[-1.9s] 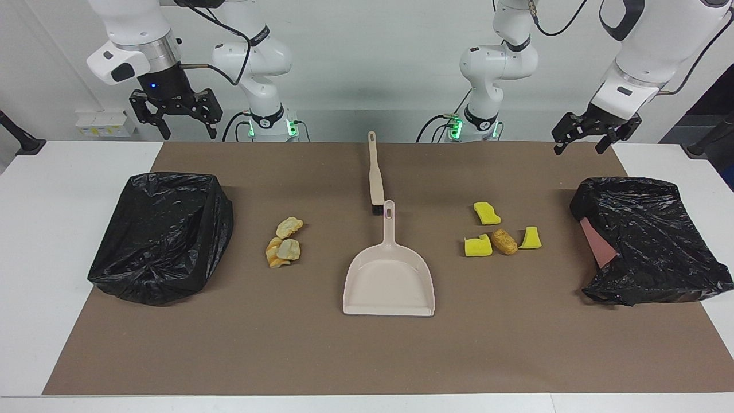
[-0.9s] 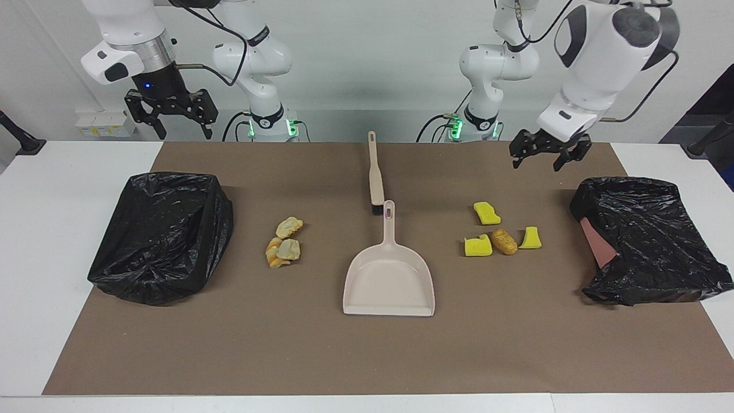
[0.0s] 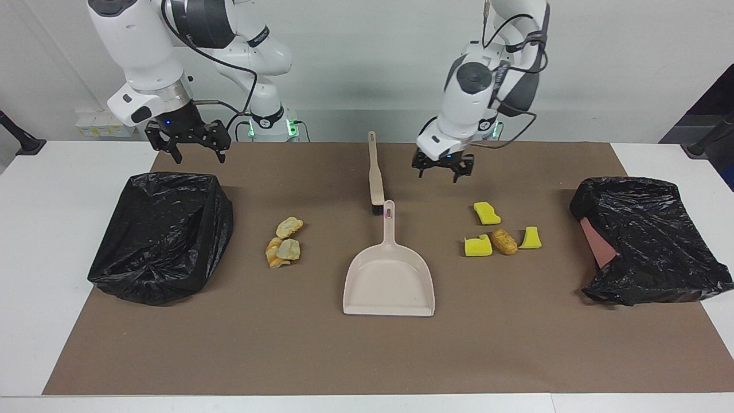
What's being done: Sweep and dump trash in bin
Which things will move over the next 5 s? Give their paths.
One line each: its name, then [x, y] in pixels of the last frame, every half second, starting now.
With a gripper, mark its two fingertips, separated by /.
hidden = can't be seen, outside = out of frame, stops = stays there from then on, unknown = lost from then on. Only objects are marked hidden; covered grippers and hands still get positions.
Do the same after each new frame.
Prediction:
beige hand brush: [375, 173] [375, 173] [375, 173] [375, 174] [384, 180] [423, 200] [485, 215] [535, 220] [554, 217] [527, 218] [511, 218]
yellow sponge piece: [530, 239] [530, 239] [530, 239] [530, 239] [530, 239] [530, 239] [530, 239] [530, 239] [529, 239] [514, 240] [498, 240]
brown potato-like piece: [503, 241] [503, 241] [503, 241] [503, 241] [503, 241] [503, 241] [503, 241] [503, 241] [503, 241] [499, 243] [486, 243]
robot's left gripper: [422, 176]/[453, 181] [378, 165]/[405, 170] [363, 154]/[389, 160] [361, 157]/[386, 162] [377, 163]/[385, 164] [414, 180]/[422, 180] [471, 201]/[479, 199] [517, 207]/[525, 206] [538, 203]/[545, 202] [516, 203]/[524, 203] [501, 204]/[509, 204]
robot's right gripper: [181, 161]/[221, 160] [191, 164]/[231, 162] [193, 167]/[232, 162] [192, 168]/[231, 162] [192, 168]/[231, 162] [200, 166]/[239, 164] [263, 173]/[300, 175] [335, 223]/[369, 226] [368, 220]/[400, 222] [366, 223]/[397, 224] [372, 224]/[392, 224]

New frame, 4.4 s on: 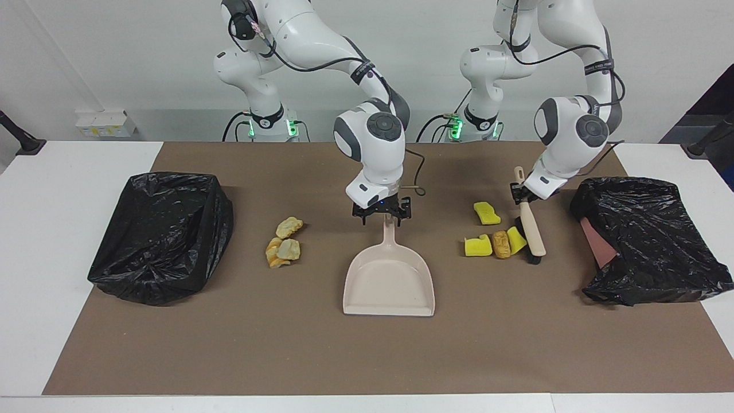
beige hand brush: [529, 218] [512, 218] [504, 219] [493, 220] [489, 220] [469, 218] [429, 212] [433, 207] [455, 194] stops
pale pink dustpan: [389, 273] [389, 273] [397, 279] [387, 258] [377, 232] [393, 232] stops
yellow sponge piece: [486, 212] [486, 212] [481, 212] [476, 210] [473, 210] [463, 206] [453, 205] [454, 205] [451, 205] [451, 205] [444, 209]
yellow sponge piece: [478, 245] [465, 244] [457, 244] [446, 242] [441, 241] [428, 233] [386, 229] [380, 228] stops
yellow sponge piece: [516, 240] [500, 240] [491, 241] [480, 241] [476, 240] [458, 236] [416, 228] [418, 236] [423, 239] stops
brown potato-like piece: [501, 243] [487, 243] [478, 243] [467, 242] [462, 241] [448, 234] [401, 230] [395, 230] stops
robot's left gripper: [518, 203]/[526, 203] [502, 203]/[510, 203] [494, 204]/[502, 204] [484, 205]/[492, 205] [481, 206]/[489, 206] [459, 202]/[467, 203] [420, 193]/[427, 194] [421, 190]/[429, 190] [440, 182]/[447, 178] [447, 173]/[452, 168] [434, 181]/[440, 178]
robot's right gripper: [366, 223]/[397, 224] [370, 223]/[393, 223] [372, 229]/[382, 226] [336, 221]/[344, 214] [325, 221]/[327, 212] [344, 225]/[346, 216] stops

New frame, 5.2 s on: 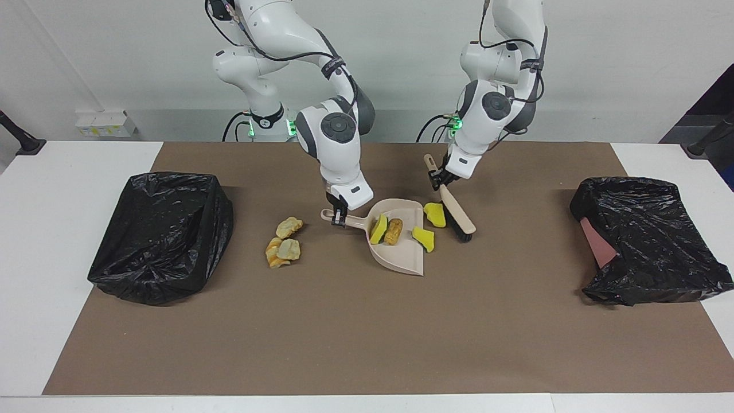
beige hand brush: [452, 201] [427, 210] [421, 213] [437, 217] [436, 217] [424, 213] [411, 202] [400, 189] [401, 183] stops
pale pink dustpan: [391, 234] [391, 234] [391, 234] [384, 236] [351, 241] [282, 228] [192, 205] [136, 189] [126, 179] [123, 176] [127, 173]
yellow sponge piece: [435, 213] [407, 210] [391, 212] [385, 214] [356, 216] [294, 203] [211, 184] [160, 172] [152, 168] [155, 173] [164, 184]
yellow sponge piece: [378, 228] [377, 228] [374, 227] [367, 229] [334, 230] [262, 214] [177, 192] [128, 181] [135, 185] [147, 197] [149, 206]
yellow sponge piece: [423, 239] [415, 240] [406, 244] [399, 248] [366, 253] [293, 241] [204, 221] [154, 211] [159, 217] [157, 223] [147, 223]
brown potato-like piece: [393, 231] [392, 232] [389, 231] [382, 233] [350, 235] [280, 221] [195, 201] [149, 190] [164, 198] [177, 208] [174, 210]
robot's left gripper: [434, 189]/[441, 187] [415, 198]/[422, 197] [409, 200]/[416, 200] [426, 203]/[434, 202] [426, 203]/[434, 203] [415, 196]/[423, 196] [398, 187]/[406, 186] [393, 175]/[401, 174] [387, 168]/[395, 168] [397, 179]/[413, 176] [429, 205]/[458, 202]
robot's right gripper: [341, 227]/[343, 218] [341, 227]/[343, 218] [341, 227]/[343, 218] [336, 228]/[338, 219] [294, 224]/[299, 215] [218, 204]/[226, 195] [112, 182]/[120, 173] [61, 161]/[69, 151] [57, 161]/[63, 150] [49, 140]/[57, 130] [61, 131]/[72, 123]

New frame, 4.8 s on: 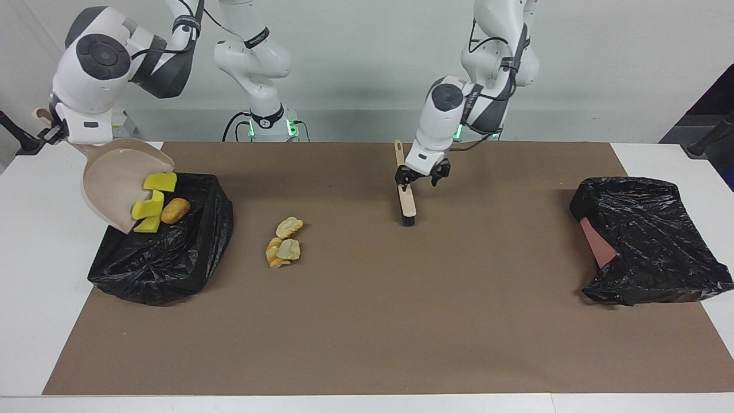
pale pink dustpan: [122, 179] [132, 167] [148, 160] [199, 185] [253, 220] [310, 254] [367, 281] [401, 286] stops
yellow sponge piece: [161, 181] [167, 186] [172, 190] hidden hidden [174, 192] stops
robot's left gripper: [404, 190]/[431, 185] [456, 215]/[486, 212] [516, 210]/[548, 209] [548, 189]/[582, 189] [563, 173]/[600, 171] [562, 163]/[600, 161] stops
robot's right gripper: [55, 137]/[65, 128] [64, 117]/[77, 110] [106, 97]/[120, 93] [169, 119]/[183, 118] [239, 158]/[253, 158] [307, 199]/[319, 199] [366, 225]/[378, 225] [389, 231]/[400, 231] [389, 232]/[405, 231] [384, 209]/[416, 207] [388, 173]/[416, 168]

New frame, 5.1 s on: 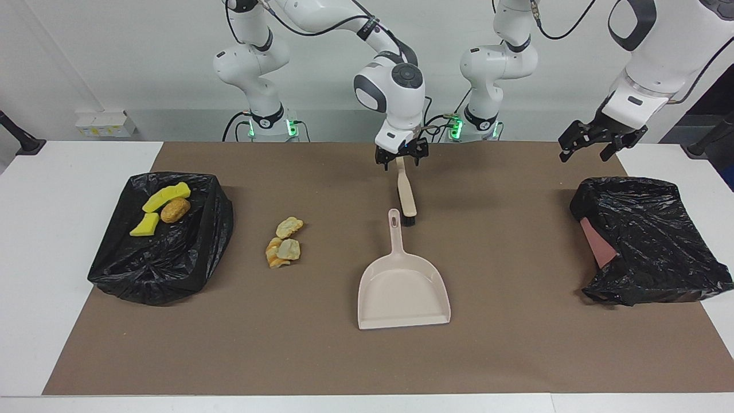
beige hand brush: [405, 185] [405, 185] [406, 184] [403, 185] [382, 177] [339, 169] [265, 189] [237, 214] [232, 221] [239, 223] [251, 225]
robot's left gripper: [565, 159]/[603, 157] [565, 159]/[603, 157] [565, 159]/[603, 157] [565, 159]/[603, 157] [565, 159]/[603, 157] [559, 159]/[597, 158] [533, 164]/[572, 166] [464, 203]/[500, 202] [403, 220]/[435, 216] [371, 228]/[402, 223] [362, 241]/[389, 235]
robot's right gripper: [387, 169]/[415, 165] [384, 156]/[411, 151] [390, 161]/[407, 158] [390, 165]/[397, 164] [378, 155]/[386, 154] [335, 136]/[344, 135] [266, 155]/[275, 155] [231, 180]/[241, 180] [228, 187]/[238, 188] [236, 191]/[246, 191] [245, 194]/[255, 194]

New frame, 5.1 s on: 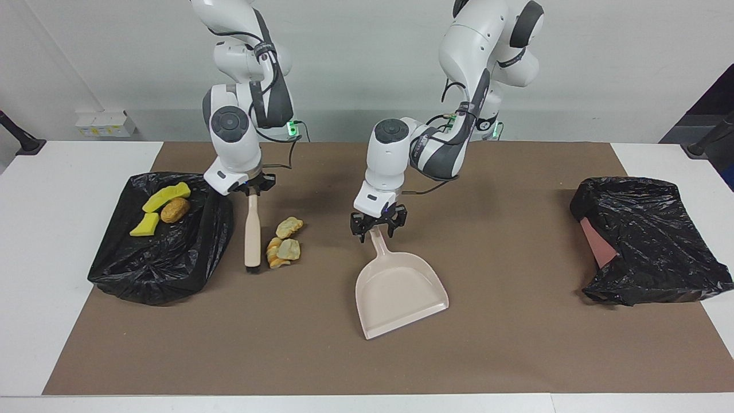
beige hand brush: [252, 225] [280, 224] [269, 225] [267, 226] [292, 226] [326, 225] [354, 219] [331, 209] [311, 201] [335, 203] [336, 203]
pale pink dustpan: [397, 287] [394, 288] [423, 286] [426, 278] [418, 253] [401, 240] [387, 239] [381, 236] [382, 227] [377, 218] [381, 225]
pale bread piece: [289, 227] [298, 226] [298, 226] [298, 226] [305, 224] [325, 219] [331, 222] [331, 223] [337, 221] [360, 215] [365, 218]
golden croissant piece: [288, 249] [323, 255] [327, 254] [327, 254] [331, 253] [363, 246] [387, 241] [389, 237] [390, 229] [385, 220] [389, 226]
golden croissant piece: [276, 254] [294, 254] [294, 254] [294, 254] [310, 253] [342, 253] [371, 251] [378, 252] [378, 245] [372, 235] [377, 243]
robot's left gripper: [363, 241]/[389, 236] [374, 241]/[385, 240] [419, 234]/[431, 235] [448, 228]/[458, 234] [458, 218]/[465, 227] [445, 212]/[450, 221] [427, 216]/[432, 224] [426, 216]/[429, 225] [426, 209]/[429, 218] [419, 202]/[421, 210] [428, 211]/[431, 220]
robot's right gripper: [249, 194]/[259, 194] [280, 192]/[289, 192] [266, 193]/[275, 194] [263, 194]/[271, 194] [288, 195]/[297, 195] [321, 195]/[330, 194] [356, 187]/[364, 186] [332, 177]/[340, 176] [300, 169]/[309, 169] [335, 172]/[343, 171] [333, 170]/[341, 169]

